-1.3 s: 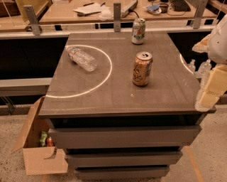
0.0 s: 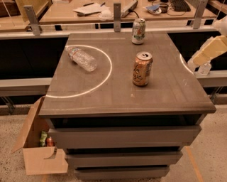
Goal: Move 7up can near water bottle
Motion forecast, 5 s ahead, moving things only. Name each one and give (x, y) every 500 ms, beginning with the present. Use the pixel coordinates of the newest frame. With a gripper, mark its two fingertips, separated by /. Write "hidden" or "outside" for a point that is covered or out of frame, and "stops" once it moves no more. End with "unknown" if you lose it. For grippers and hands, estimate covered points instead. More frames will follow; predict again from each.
robot gripper: (190, 65)/(214, 25) (178, 49)/(205, 22) (172, 43)/(202, 21) (164, 40)/(195, 20) (146, 37)/(176, 19) (135, 36)/(163, 21) (131, 37)/(156, 22) (129, 39)/(153, 24) (128, 41)/(149, 24) (128, 36)/(145, 23) (133, 30)/(138, 24)

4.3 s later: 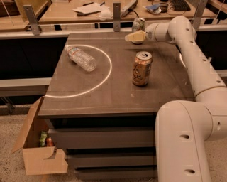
green and white 7up can: (138, 31) (139, 31) (140, 31) (139, 32) (132, 34) (123, 41) (113, 47) (106, 52) (105, 55) (105, 56) (104, 56)
robot gripper: (126, 38)/(147, 23) (131, 32)/(141, 24) (134, 30)/(140, 24) (132, 31)/(139, 24) (126, 34)/(133, 26) (116, 41)/(123, 31) (107, 48)/(113, 37) (100, 54)/(106, 42) (99, 56)/(105, 45) (100, 58)/(108, 44) (106, 56)/(117, 37)

